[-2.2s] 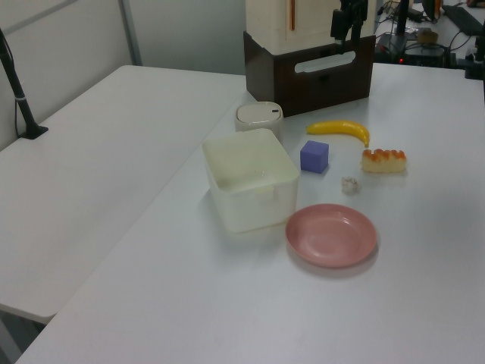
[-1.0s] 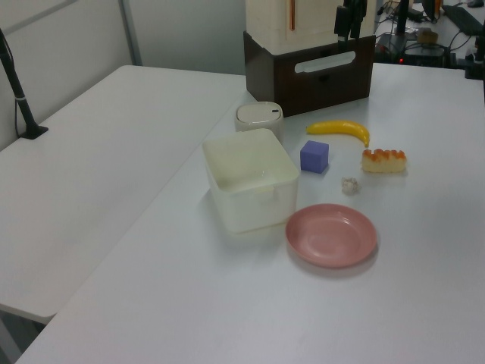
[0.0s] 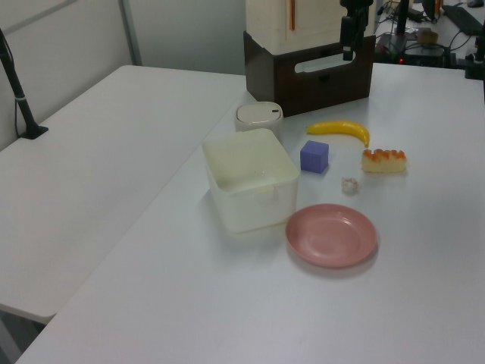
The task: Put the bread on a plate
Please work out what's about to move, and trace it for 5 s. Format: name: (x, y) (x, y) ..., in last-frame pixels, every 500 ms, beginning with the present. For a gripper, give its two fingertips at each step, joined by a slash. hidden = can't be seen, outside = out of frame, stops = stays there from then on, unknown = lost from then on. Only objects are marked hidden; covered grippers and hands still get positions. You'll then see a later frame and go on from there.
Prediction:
toy bread with orange crust: (384, 162) (384, 162) (384, 162) (384, 162) (384, 162) (384, 162) (384, 162) (384, 162) (384, 162) (383, 159) (374, 145)
gripper: (357, 48)/(347, 61) (360, 47)/(350, 60) (360, 48)/(351, 61) (361, 52)/(352, 65) (368, 76)/(362, 92) (377, 117)/(376, 137) (394, 131)/(394, 152) (398, 137)/(398, 157) (394, 147)/(394, 165) (393, 155)/(393, 160) (386, 147)/(386, 150)

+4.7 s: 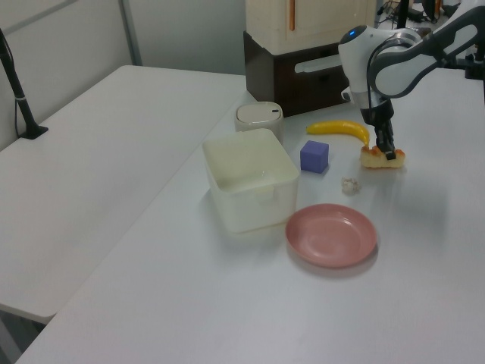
toy bread with orange crust: (382, 158) (365, 133) (339, 111) (336, 134) (363, 173) (355, 182) (346, 215) (343, 228) stops
gripper: (392, 155)/(392, 159) (375, 126)/(375, 130) (350, 110)/(349, 114) (343, 132)/(341, 136) (378, 172)/(378, 177) (365, 179)/(364, 184) (359, 212)/(358, 220) (354, 200)/(351, 228) (359, 172)/(367, 205) (366, 129)/(379, 155) (366, 69)/(369, 87)

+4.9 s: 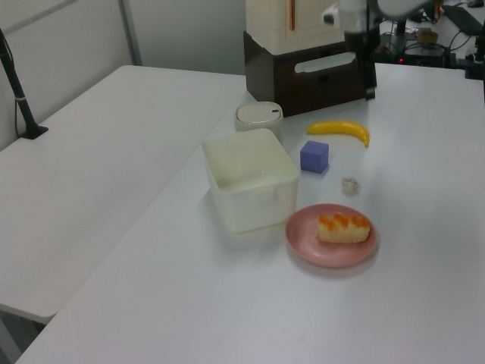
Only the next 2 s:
gripper: (364, 80)/(370, 100) (369, 37)/(361, 48) (365, 29)/(356, 39) (362, 39)/(350, 48) (363, 43)/(352, 53)

